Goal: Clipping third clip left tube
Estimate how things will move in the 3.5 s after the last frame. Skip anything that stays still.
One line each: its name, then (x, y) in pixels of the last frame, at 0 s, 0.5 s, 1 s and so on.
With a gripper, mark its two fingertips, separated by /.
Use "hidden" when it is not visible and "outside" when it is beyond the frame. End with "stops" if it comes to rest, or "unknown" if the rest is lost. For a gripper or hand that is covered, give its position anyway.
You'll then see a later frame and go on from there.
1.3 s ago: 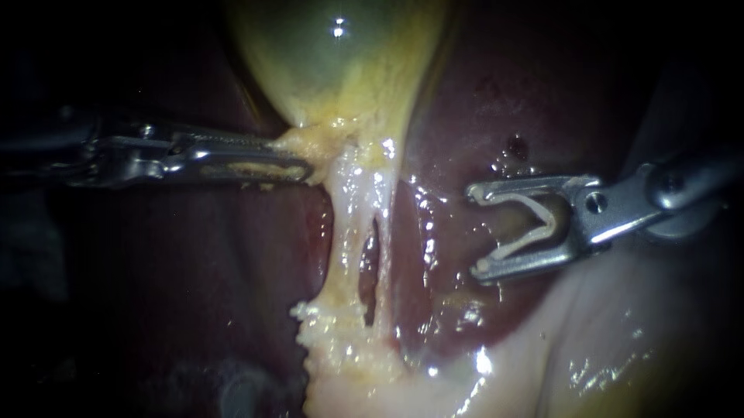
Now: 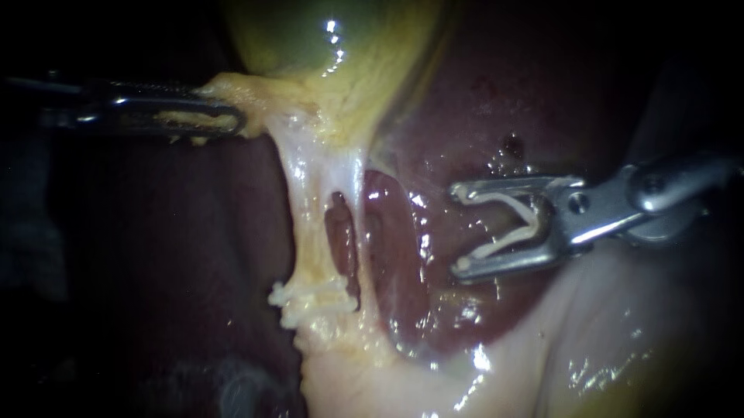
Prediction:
white surgical clip: (501, 226) (405, 244) (368, 243) (350, 236) (322, 237) (307, 235) (295, 231) (284, 226)
right gripper: (452, 190)/(455, 274) (366, 216)/(355, 287) (335, 215)/(320, 277) (324, 210)/(303, 265) (290, 215)/(273, 268) (270, 215)/(256, 262) (255, 213)/(243, 254) (239, 210)/(230, 245)

